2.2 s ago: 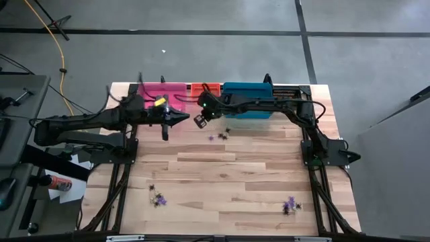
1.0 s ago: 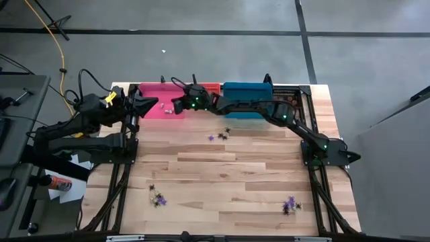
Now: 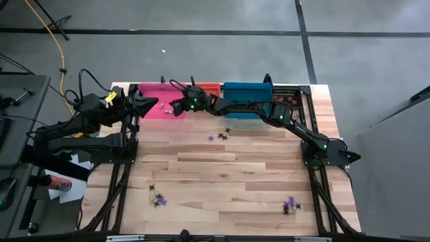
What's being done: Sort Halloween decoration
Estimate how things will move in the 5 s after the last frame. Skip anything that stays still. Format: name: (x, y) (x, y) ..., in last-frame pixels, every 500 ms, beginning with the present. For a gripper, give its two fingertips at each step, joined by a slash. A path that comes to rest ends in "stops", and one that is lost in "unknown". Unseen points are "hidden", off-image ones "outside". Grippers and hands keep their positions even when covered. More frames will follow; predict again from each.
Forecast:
robot's left gripper: (159, 99)/(159, 99) (159, 99)/(159, 99) (161, 101)/(161, 101) (169, 103)/(169, 103) (185, 116)/(185, 116) (187, 121)/(187, 121) (169, 161)/(169, 161) (155, 197)/(154, 200) (157, 192)/(154, 199) stops
robot's right gripper: (169, 104)/(172, 103) (176, 93)/(178, 90) (214, 107)/(215, 101) (240, 128)/(242, 124) (242, 130)/(242, 123) (242, 130)/(242, 123) (242, 126)/(242, 125) stops

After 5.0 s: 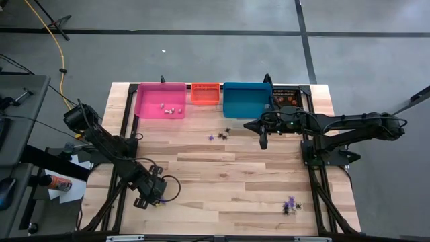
small white skull: hidden hidden hidden hidden hidden (198, 142) (213, 116) (212, 116) hidden hidden (169, 101)
robot's left gripper: (156, 189)/(154, 195) (158, 190)/(155, 197) (157, 191)/(156, 194) (156, 191)/(155, 193) (156, 183)/(156, 185) (202, 134)/(202, 136) (214, 116)/(214, 118) (210, 111)/(210, 113) (170, 84)/(172, 85) (166, 100)/(168, 101) (165, 101)/(170, 102)
robot's right gripper: (244, 126)/(244, 126) (244, 126)/(244, 126) (244, 127)/(244, 127) (244, 127)/(244, 127) (244, 127)/(244, 127) (243, 125)/(243, 125) (242, 118)/(242, 118) (242, 118)/(242, 118) (242, 114)/(242, 114) stops

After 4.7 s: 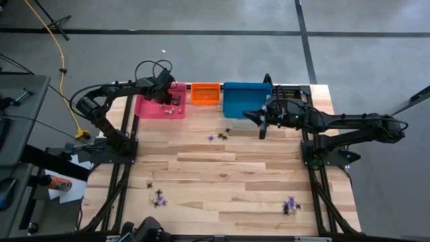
robot's left gripper: (167, 102)/(169, 102) (168, 95)/(174, 95) (191, 98)/(192, 100) (191, 115)/(191, 116) (191, 113)/(191, 115) (190, 112)/(191, 114) stops
robot's right gripper: (243, 113)/(243, 113) (243, 114)/(243, 114) (243, 108)/(243, 108) (243, 110)/(243, 110) (250, 157)/(250, 153) (294, 220)/(297, 213) (291, 216)/(297, 211) (294, 212)/(300, 207) (295, 211)/(299, 209) (293, 210)/(296, 207) (289, 208)/(295, 204)

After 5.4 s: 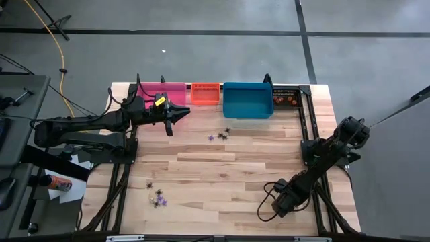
robot's right gripper: (290, 207)/(293, 205) (290, 208)/(293, 205) (290, 207)/(291, 206) (290, 198)/(290, 198) (295, 202)/(296, 201) (302, 212)/(310, 206) (309, 215)/(313, 208) (308, 213)/(312, 207) (309, 213)/(314, 207) (309, 212)/(311, 210) (310, 212)/(310, 211)

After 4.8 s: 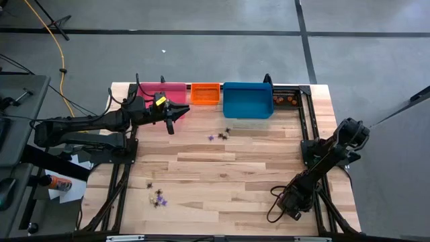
small white skull: hidden hidden hidden hidden hidden hidden (199, 106) (196, 106) (181, 116) hidden (177, 111)
robot's left gripper: (189, 107)/(190, 108) (189, 107)/(190, 108) (189, 106)/(190, 108) (189, 106)/(190, 108) (189, 104)/(189, 106) (186, 98)/(187, 100) (174, 92)/(175, 94) stops
robot's right gripper: (310, 212)/(310, 211) (309, 212)/(310, 211) (303, 198)/(303, 197) (287, 180)/(287, 179) (256, 167)/(257, 166) (218, 144)/(218, 143) (199, 103)/(199, 102) (198, 102)/(198, 101) (178, 112)/(178, 111) (170, 98)/(171, 97) (170, 100)/(173, 97)

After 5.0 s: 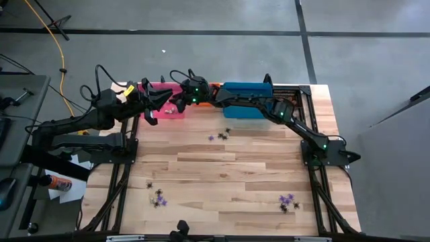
robot's left gripper: (172, 90)/(172, 92) (172, 90)/(172, 92) (176, 94)/(177, 96) (197, 118)/(197, 119) (204, 127)/(204, 127) (187, 159)/(187, 159) (148, 200)/(148, 201) (152, 200)/(149, 206) stops
robot's right gripper: (170, 100)/(173, 97) (193, 100)/(195, 96) (229, 135)/(230, 135) (236, 128)/(236, 128) (235, 126)/(235, 125) (235, 128)/(235, 128) stops

